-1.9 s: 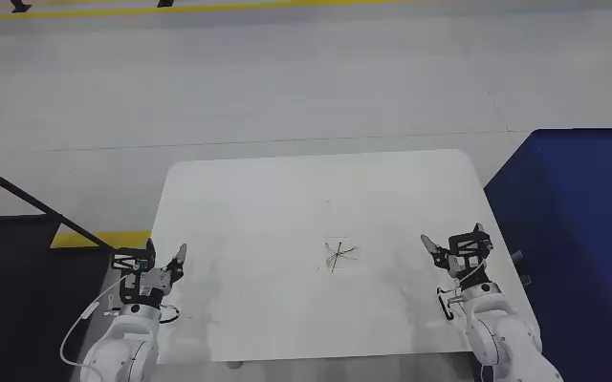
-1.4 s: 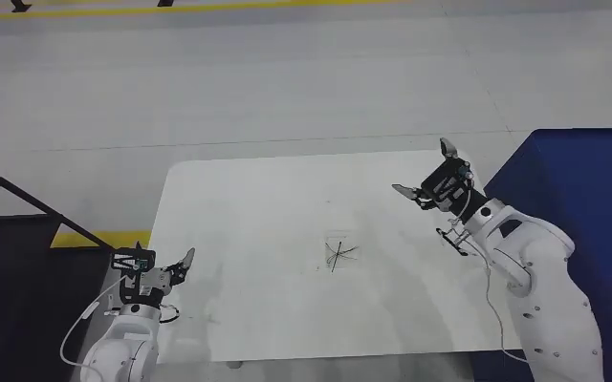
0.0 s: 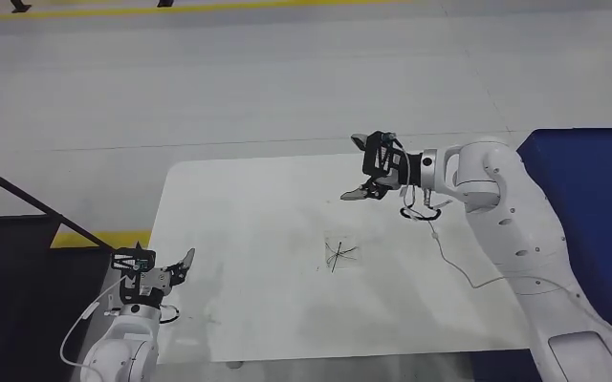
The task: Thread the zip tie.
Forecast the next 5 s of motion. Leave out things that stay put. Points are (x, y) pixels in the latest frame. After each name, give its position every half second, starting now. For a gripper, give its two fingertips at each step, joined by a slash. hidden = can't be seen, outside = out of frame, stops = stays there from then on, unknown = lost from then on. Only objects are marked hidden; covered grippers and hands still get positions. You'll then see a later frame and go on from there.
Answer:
robot's right gripper: (343, 202)/(353, 140) (324, 253)/(313, 189) (342, 269)/(317, 213) (353, 263)/(319, 213) (352, 266)/(319, 215) (364, 256)/(327, 209) (376, 229)/(349, 205) (359, 219)/(359, 219) (335, 230)/(335, 230) (331, 241)/(330, 241) (332, 240)/(331, 240)

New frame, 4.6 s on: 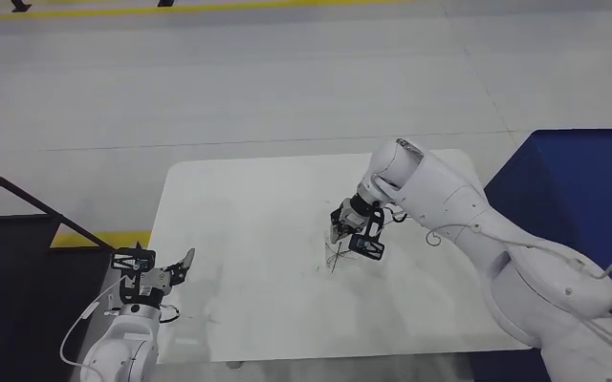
black zip tie: (337, 257) (337, 257) (337, 257) (337, 257) (337, 257) (336, 257) (335, 257) (334, 255) (329, 254) (321, 251) (306, 251)
robot's right gripper: (332, 240)/(331, 240) (332, 240)/(331, 240) (335, 243)/(334, 243) (339, 251)/(338, 251) (340, 253)/(330, 250) (342, 256)/(331, 253) (338, 262)/(329, 259) (333, 262)/(333, 262) (323, 258)/(323, 258) (312, 253)/(312, 253) (299, 261)/(299, 261)

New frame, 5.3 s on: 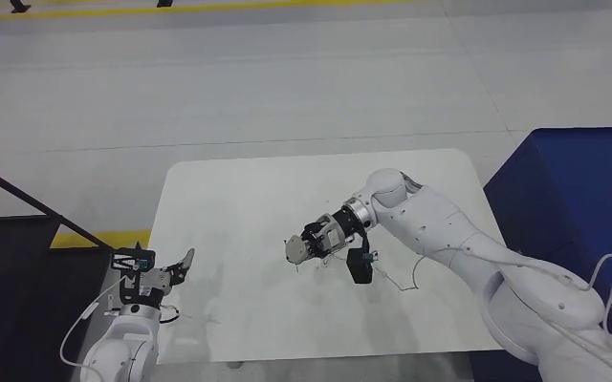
black zip tie: (292, 256) (291, 251) (291, 225) (293, 223) (303, 209) (307, 200) (307, 202) (306, 209) (298, 221) (290, 232) (282, 244)
robot's left gripper: (137, 243)/(198, 250) (137, 243)/(198, 250) (137, 243)/(198, 250) (137, 243)/(198, 250) (137, 243)/(198, 250) (137, 243)/(198, 250) (175, 248)/(239, 267) (202, 256)/(269, 275) (237, 254)/(303, 274) (266, 252)/(289, 260) (271, 254)/(282, 257)
robot's right gripper: (288, 261)/(287, 261) (286, 268)/(286, 267) (288, 222)/(288, 221) (284, 228)/(284, 228) (306, 191)/(306, 191) (303, 196)/(303, 196) (302, 205)/(302, 205) (303, 204)/(303, 203) (282, 230)/(281, 229) (280, 235)/(280, 235) (278, 238)/(277, 238)

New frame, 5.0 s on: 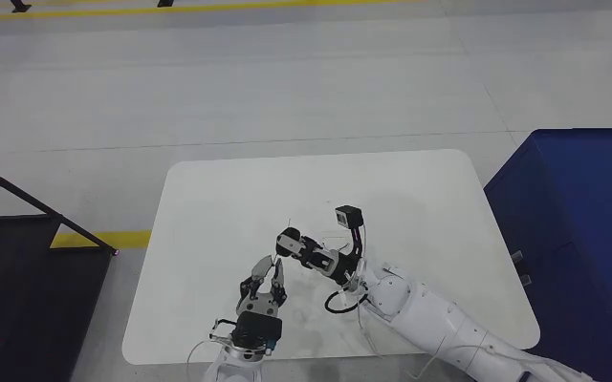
black zip tie: (282, 244) (269, 257) (260, 269) (281, 276) (313, 286) (317, 283) (315, 282) (312, 281) stops
robot's left gripper: (271, 254)/(282, 257) (274, 258)/(275, 258) (247, 279)/(248, 279) (273, 287)/(273, 286) (300, 294)/(300, 294) (302, 291)/(302, 291) (300, 287)/(300, 287) (296, 288)/(296, 288) stops
robot's right gripper: (278, 238)/(277, 238) (280, 238)/(277, 234) (310, 227)/(307, 250) (308, 259)/(309, 278) (311, 272)/(316, 289) (301, 277)/(304, 284) (294, 285)/(298, 288) (294, 283)/(297, 286) (293, 283)/(295, 285) stops

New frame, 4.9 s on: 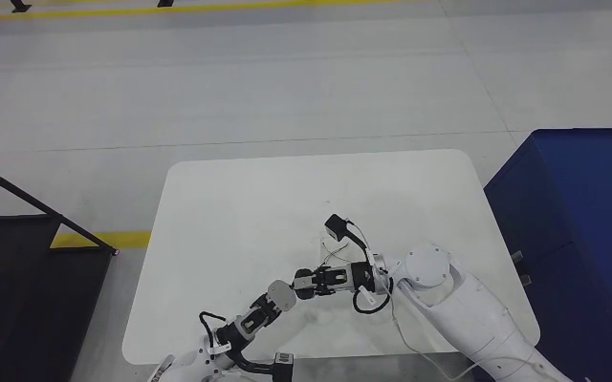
black zip tie: (309, 279) (309, 276) (311, 269) (323, 277) (328, 321) (369, 324) (315, 289) (306, 287) (317, 308) (334, 308) (347, 232)
robot's left gripper: (293, 285)/(293, 285) (278, 282)/(281, 280) (255, 275)/(272, 285) (238, 258)/(276, 316) stops
robot's right gripper: (292, 286)/(292, 286) (293, 280)/(293, 280) (296, 271)/(296, 271) (308, 269)/(308, 269) (289, 328)/(288, 327) (332, 342)/(330, 342) (296, 286)/(294, 285) (277, 297)/(276, 299) (275, 337)/(274, 335) (280, 369)/(279, 366) (261, 343)/(260, 342)

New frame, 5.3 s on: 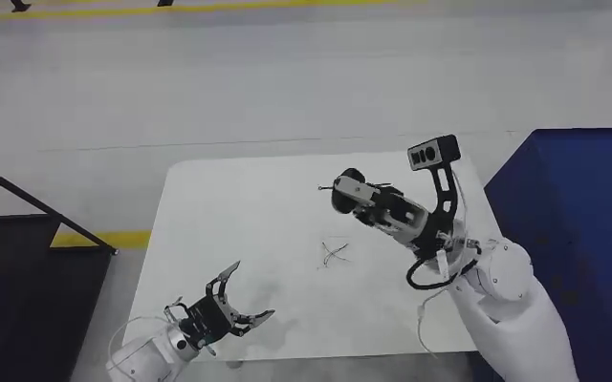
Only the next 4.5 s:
black zip tie: (355, 186) (401, 188) (426, 189) stops
robot's left gripper: (238, 258)/(276, 316) (238, 258)/(276, 316) (278, 245)/(318, 309) (368, 218)/(380, 282) (352, 203)/(377, 266) (348, 206)/(379, 255) (339, 229)/(369, 258) (331, 239)/(348, 255) (331, 237)/(343, 249) (332, 239)/(343, 249)
robot's right gripper: (334, 183)/(333, 183) (416, 181)/(416, 181) stops

